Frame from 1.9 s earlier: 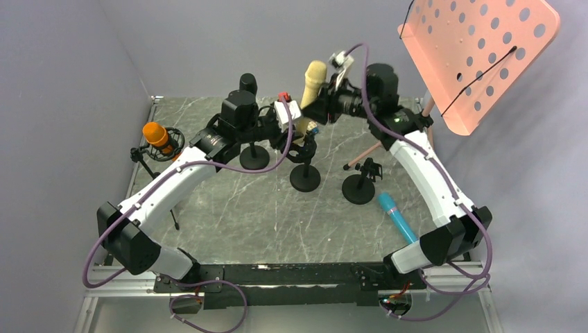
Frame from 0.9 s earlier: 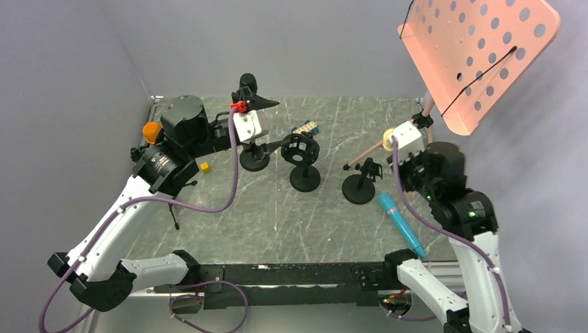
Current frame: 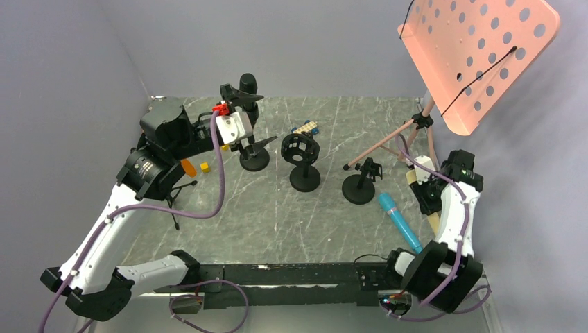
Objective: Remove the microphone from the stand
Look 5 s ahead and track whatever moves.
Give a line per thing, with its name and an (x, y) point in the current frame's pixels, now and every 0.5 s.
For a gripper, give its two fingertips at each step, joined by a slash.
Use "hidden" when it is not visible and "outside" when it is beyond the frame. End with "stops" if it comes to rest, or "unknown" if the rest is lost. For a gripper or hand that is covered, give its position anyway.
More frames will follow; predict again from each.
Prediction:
cream yellow microphone: (425, 202) (409, 207) (408, 210) stops
black stand with shock mount: (302, 162) (302, 162) (302, 162) (302, 162) (302, 162) (302, 162) (305, 167) (298, 190) (293, 195) (289, 197) (287, 199)
robot's left gripper: (264, 98)/(277, 135) (260, 93)/(274, 131) (254, 90)/(270, 128) (263, 132)/(273, 166) (258, 148)/(267, 180) (245, 154)/(255, 186) (239, 150)/(251, 181) (252, 179)/(260, 207) (277, 192)/(279, 210) (281, 184)/(285, 200) (287, 194)/(287, 200)
robot's right gripper: (424, 211)/(431, 207) (410, 215)/(416, 210) (406, 218)/(414, 213) (404, 211)/(425, 199) (378, 176)/(398, 155) (304, 141)/(317, 124) (312, 153)/(314, 151) (313, 182)/(315, 177) (306, 188)/(308, 183) (305, 190)/(306, 185) (303, 191)/(304, 187)

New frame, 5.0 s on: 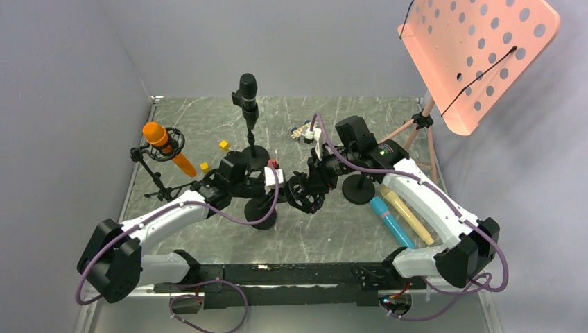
black stand with shock mount: (287, 199) (278, 189) (280, 195) (279, 202) (273, 192) (275, 200) (276, 209) (280, 201) (286, 188) (289, 182) (291, 182)
robot's left gripper: (286, 194)/(287, 200) (266, 173)/(281, 188) (264, 184)/(268, 210) (273, 198)/(273, 202) (269, 191)/(272, 196) (266, 185)/(274, 209) (270, 196)/(271, 210) (272, 185)/(275, 190) (275, 177)/(286, 184) (266, 172)/(280, 193) (265, 159)/(274, 190)
robot's right gripper: (303, 191)/(304, 187) (295, 179)/(297, 176) (298, 188)/(298, 182) (297, 193)/(296, 186) (293, 176)/(296, 176) (292, 187)/(293, 183) (295, 202)/(293, 195) (291, 185)/(294, 179) (295, 176)/(299, 171) (299, 163)/(303, 157) (301, 173)/(304, 167)

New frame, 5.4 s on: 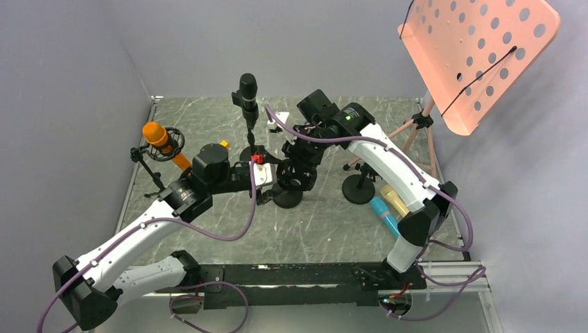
black stand with shock mount: (293, 181) (290, 191) (306, 167) (326, 142) stops
black microphone: (249, 99) (249, 99) (249, 99) (249, 99) (249, 99) (249, 99) (250, 95) (257, 97) (257, 99) (257, 99) (260, 106)
robot's left gripper: (284, 163)/(288, 190) (279, 179)/(282, 203) (262, 165)/(270, 193) (243, 164)/(255, 189) (230, 154)/(245, 179) (216, 149)/(235, 169) (211, 146)/(231, 164) (210, 146)/(229, 165) (212, 150)/(230, 170) (218, 151)/(234, 173) (217, 152)/(233, 175)
robot's right gripper: (297, 172)/(299, 166) (294, 187)/(296, 181) (315, 155)/(320, 150) (324, 137)/(339, 126) (322, 121)/(340, 104) (262, 120)/(275, 94) (227, 126)/(246, 107) (244, 107)/(244, 107) (266, 115)/(276, 104) (246, 123)/(265, 102) (249, 103)/(255, 97)

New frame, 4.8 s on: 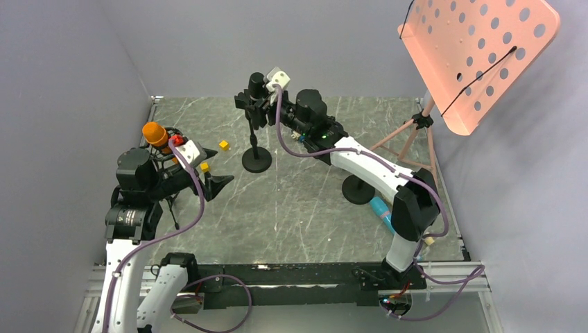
black microphone: (257, 99) (265, 121) (273, 142) (274, 150) (275, 153) (276, 156) (279, 115) (306, 139) (342, 190) (359, 217) (368, 228)
black stand with ring clip: (254, 136) (260, 159) (265, 181) (266, 186) (266, 188) (268, 188) (268, 188) (267, 186) stops
robot's left gripper: (217, 153)/(233, 175) (217, 150)/(232, 173) (233, 148)/(244, 180) (256, 150)/(262, 180) (261, 159)/(263, 179) (262, 164)/(263, 173) (262, 161)/(264, 175) (260, 138)/(266, 164) (256, 119)/(265, 149) (240, 120)/(252, 152) (236, 125)/(248, 155)
robot's right gripper: (246, 106)/(258, 94) (260, 116)/(264, 107) (267, 151)/(266, 142) (268, 162)/(266, 152) (269, 164)/(267, 153) (270, 167)/(268, 157) (268, 133)/(267, 122) (319, 128)/(324, 117) (346, 208)/(350, 199) (351, 217)/(354, 210) (364, 236)/(366, 229)

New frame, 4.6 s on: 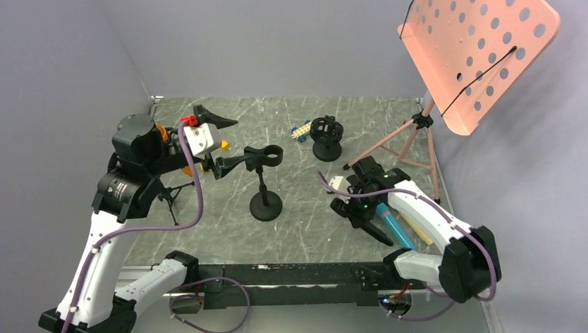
black microphone: (362, 222) (370, 230) stops
black stand with ring clip: (265, 183) (265, 183) (265, 183) (265, 183) (267, 184) (275, 185) (283, 186) (286, 185) (284, 179) (281, 174) (283, 178)
robot's left gripper: (238, 123)/(250, 154) (235, 125)/(248, 156) (233, 130)/(245, 161) (223, 165)/(233, 195) (219, 169)/(230, 198) (226, 175)/(234, 205) (254, 169)/(260, 194) (282, 178)/(284, 195) (287, 183)/(288, 187) (273, 166)/(276, 170) (266, 160)/(276, 182)
robot's right gripper: (355, 225)/(357, 218) (364, 235)/(367, 227) (359, 228)/(364, 213) (334, 176)/(341, 151) (270, 158)/(271, 132) (252, 171)/(251, 159) (304, 171)/(303, 159) (307, 176)/(306, 163) (308, 170)/(310, 158) (304, 152)/(311, 151) (311, 165)/(316, 161)

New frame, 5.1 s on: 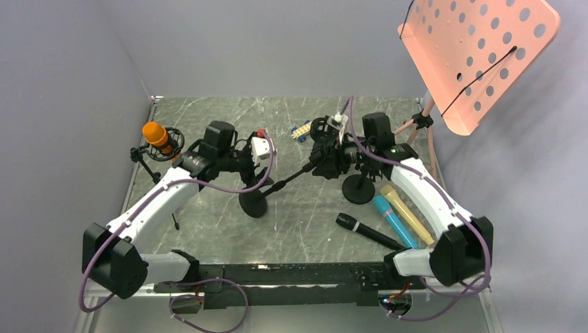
black stand with ring clip: (285, 182) (285, 185) (282, 170) (285, 169) (287, 183) (288, 180) (290, 170) (289, 166) (290, 168) (294, 173) (296, 175)
robot's left gripper: (268, 159)/(274, 183) (287, 188)/(286, 197) (278, 168)/(281, 173) (274, 164)/(289, 184) (283, 163)/(285, 184) (289, 187)/(289, 189) (281, 166)/(285, 171) (282, 165)/(293, 182) (278, 165)/(283, 187) (294, 178)/(295, 195) (297, 168)/(299, 172)
robot's right gripper: (313, 172)/(317, 165) (311, 180)/(312, 167) (303, 152)/(310, 148) (305, 149)/(311, 148) (311, 173)/(311, 162) (309, 176)/(309, 162) (301, 145)/(308, 142) (305, 146)/(312, 144) (316, 173)/(318, 162) (318, 180)/(317, 166) (311, 151)/(319, 144)

